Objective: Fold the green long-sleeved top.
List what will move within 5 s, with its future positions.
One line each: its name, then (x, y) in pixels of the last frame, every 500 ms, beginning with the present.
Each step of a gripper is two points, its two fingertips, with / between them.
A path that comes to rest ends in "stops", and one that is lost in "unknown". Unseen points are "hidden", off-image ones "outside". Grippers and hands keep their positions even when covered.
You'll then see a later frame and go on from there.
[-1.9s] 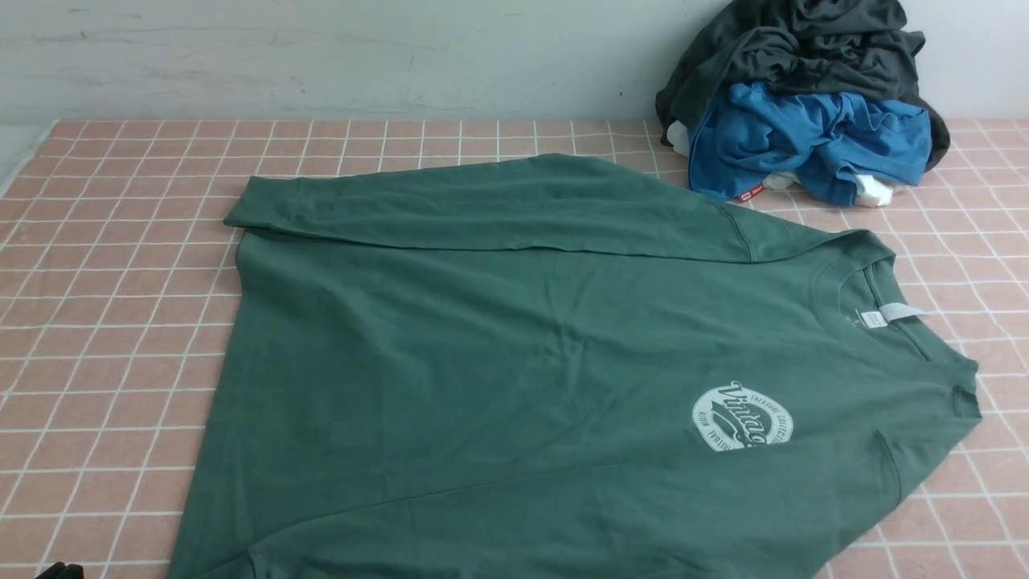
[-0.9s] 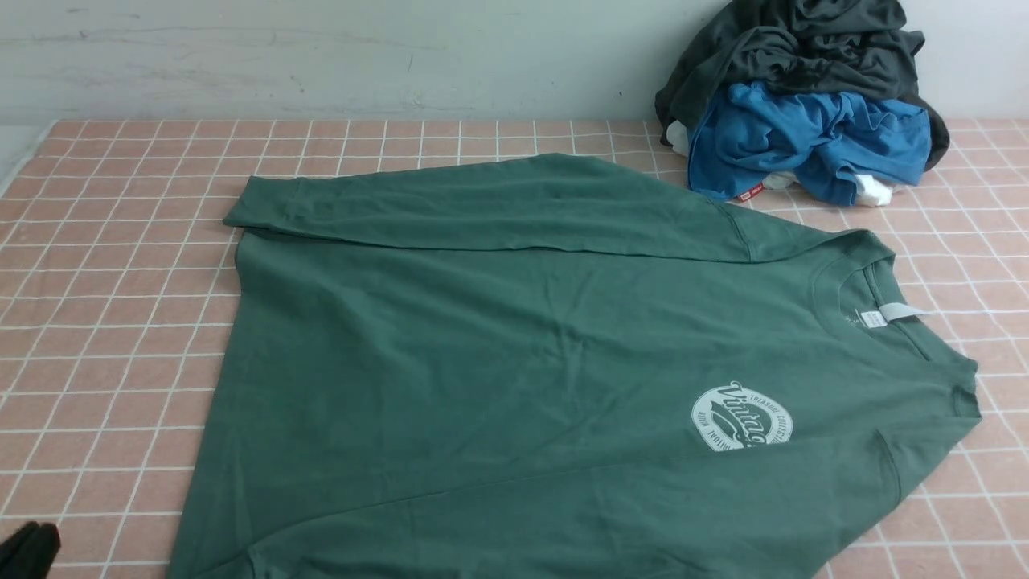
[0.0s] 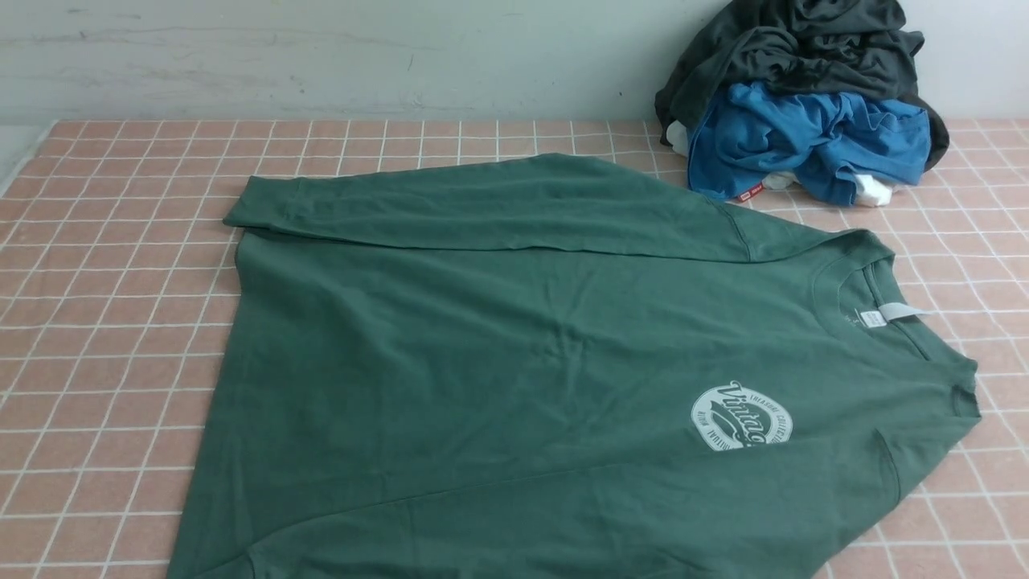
robot's left gripper: outside (187, 537)/(230, 549) outside (253, 561)/(267, 567) (259, 563)/(265, 566) (249, 361)/(252, 364) (266, 316)/(269, 318) (258, 306)/(286, 324) (254, 354)/(295, 369) (287, 357)/(325, 371) (260, 275)/(300, 290)
robot's right gripper: outside (886, 467)/(886, 467) (818, 437)/(818, 437) (815, 437)/(815, 437) (811, 435)/(811, 435) (811, 435)/(811, 435) (811, 435)/(811, 435) (789, 413)/(801, 407) (747, 399)/(778, 375) (743, 440)/(784, 421) (755, 427)/(799, 408)

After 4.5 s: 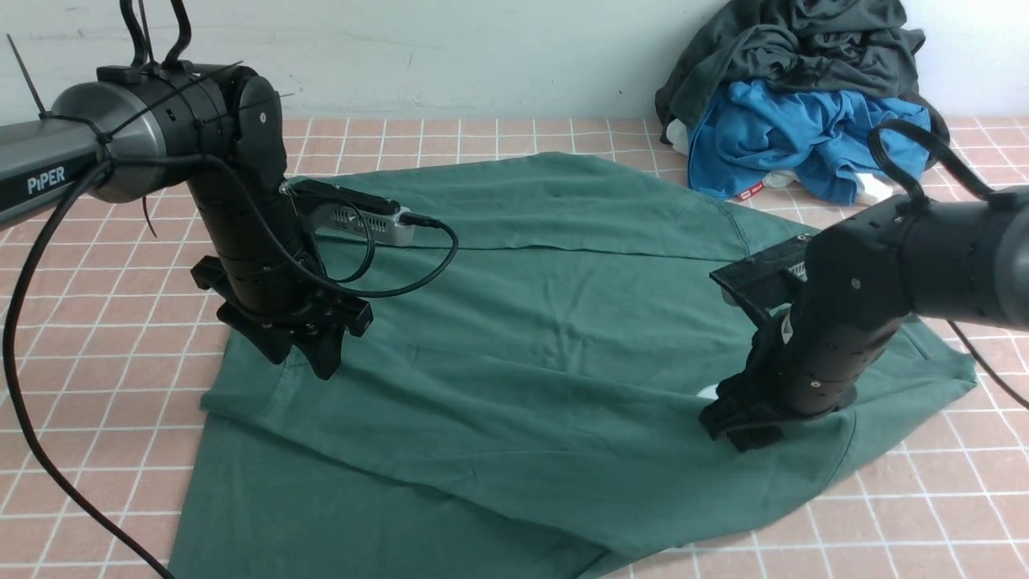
robot's left gripper: (287, 357)/(325, 371) (260, 275)/(300, 290) (226, 210)/(279, 198) (222, 226)/(273, 209) (246, 222)/(275, 213) (230, 179)/(234, 179) (225, 199)/(262, 194) (243, 197)/(244, 196) (218, 184)/(231, 183) (192, 217)/(225, 216) (207, 231)/(223, 229)
robot's right gripper: (743, 440)/(784, 421) (755, 427)/(799, 408) (740, 357)/(786, 338) (737, 357)/(781, 336) (735, 353)/(779, 332) (735, 353)/(779, 332) (735, 352)/(777, 330) (733, 350)/(776, 327) (733, 349)/(776, 326) (724, 349)/(766, 327) (723, 357)/(764, 335)

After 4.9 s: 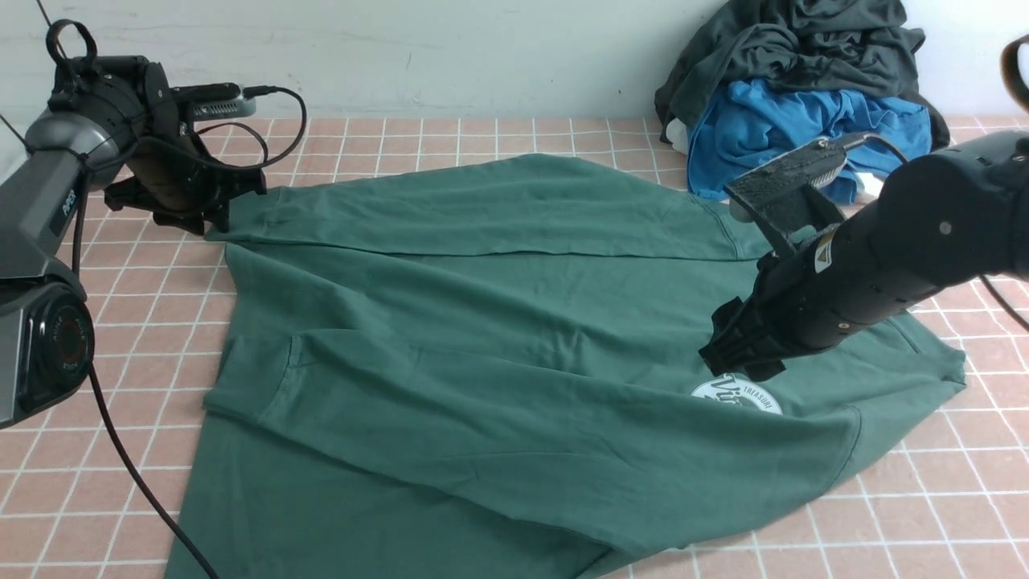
robot's left gripper: (205, 227)/(224, 226) (214, 231)/(221, 230) (215, 120)/(216, 120) (215, 180)/(216, 180) (235, 224)/(237, 224) (191, 328)/(228, 333) (226, 550)/outside (226, 577)/outside outside outside outside
robot's right gripper: (722, 357)/(764, 335) (723, 357)/(764, 335) (732, 351)/(774, 328) (744, 350)/(790, 330) (719, 297)/(764, 279) (711, 343)/(755, 320) (685, 356)/(726, 332) (653, 363)/(692, 340) (654, 373)/(693, 349) (654, 373)/(693, 349) (654, 365)/(689, 338)

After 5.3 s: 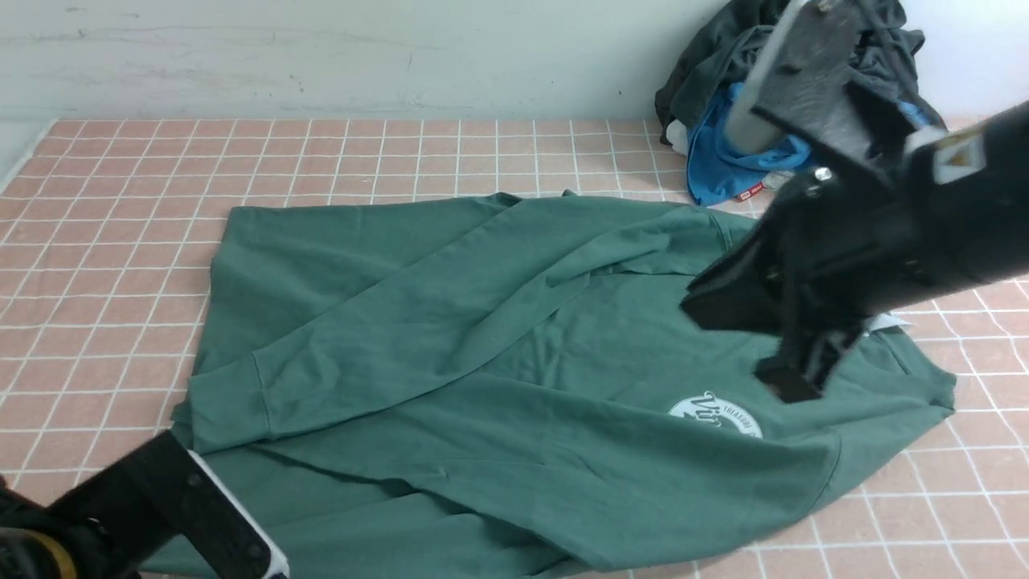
green long-sleeved top: (523, 384) (518, 389) (516, 391) (512, 392) (496, 389) (495, 385) (503, 365) (511, 309) (517, 262) (513, 273) (513, 273)
robot's left gripper: outside (80, 533)/(83, 535) (87, 529)/(90, 531) outside outside outside (106, 560)/(106, 560) (120, 307)/(120, 307) (188, 167)/(189, 167) (227, 187)/(232, 188) (195, 172)/(225, 183)
robot's right gripper: (700, 308)/(705, 299) (849, 523)/(848, 511) (825, 518)/(826, 474) (796, 488)/(797, 487) (813, 420)/(814, 419) (829, 414)/(829, 413) (851, 412)/(852, 411) (835, 257)/(835, 256) (756, 122)/(756, 121) (742, 180)/(755, 170) (831, 206)/(839, 202)

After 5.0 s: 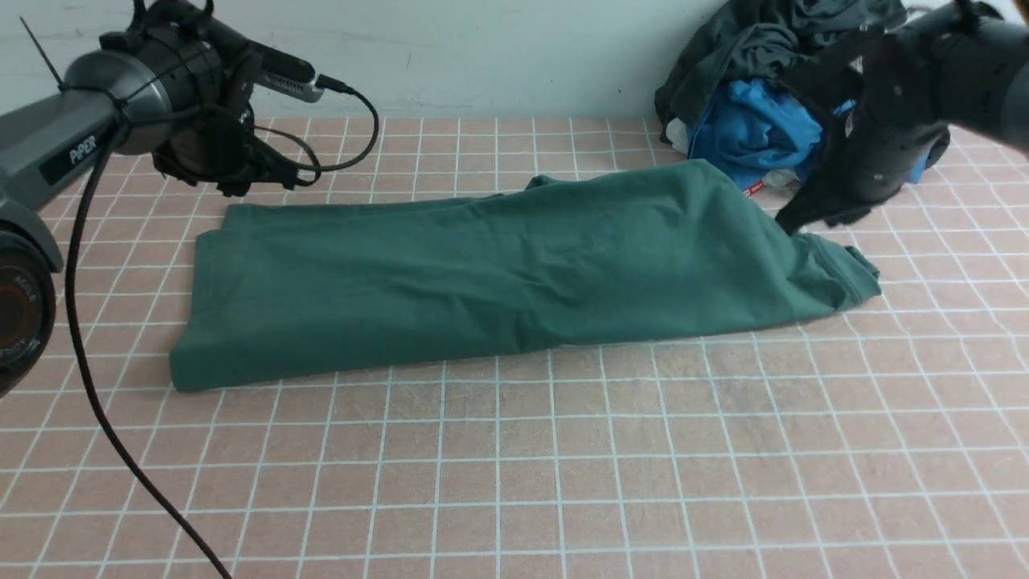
green long-sleeved top: (513, 273) (519, 277) (535, 287) (538, 291) (537, 292) (554, 291) (615, 276) (644, 271) (606, 290) stops
robot's left gripper: (206, 179)/(233, 188) (280, 335)/(280, 335) (287, 323)/(287, 323) (330, 179)/(330, 179) outside (128, 372)/(128, 372) (106, 378)/(106, 378) (134, 377)/(134, 377) (118, 354)/(118, 354) outside outside
robot's right gripper: (828, 227)/(833, 224) (872, 309)/(874, 310) (786, 217)/(789, 217) (744, 169)/(749, 168) (876, 253)/(938, 252) (839, 301)/(870, 303) (1027, 119)/outside (629, 122)/(636, 123) (474, 179)/(513, 175) (492, 262)/(501, 261) (439, 265)/(439, 265)

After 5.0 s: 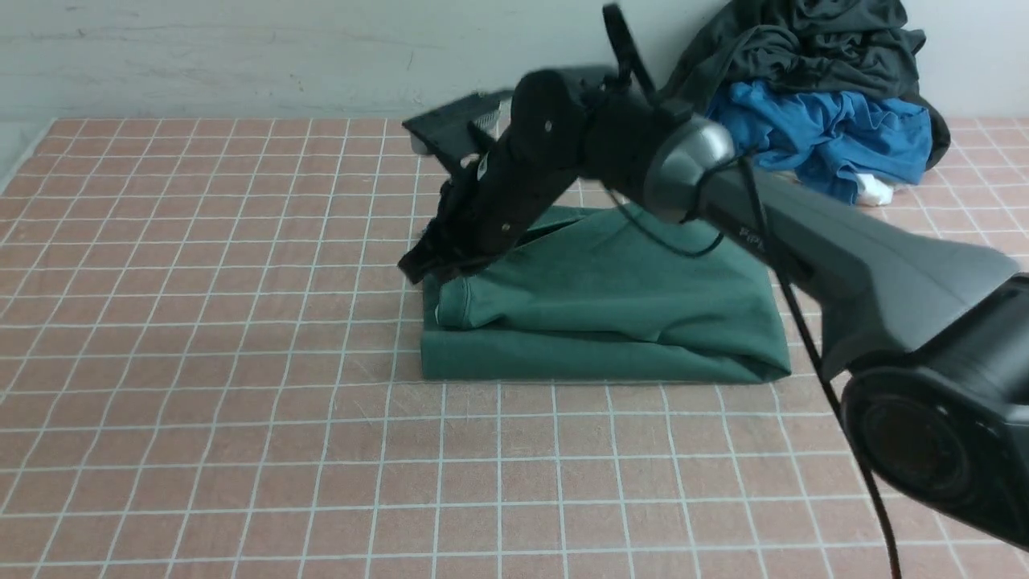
robot's right gripper: (439, 265)/(439, 265) (563, 271)/(563, 271) (466, 272)/(466, 272) (680, 67)/(680, 67) (823, 399)/(823, 399) outside outside (1027, 570)/(1027, 570) outside stops

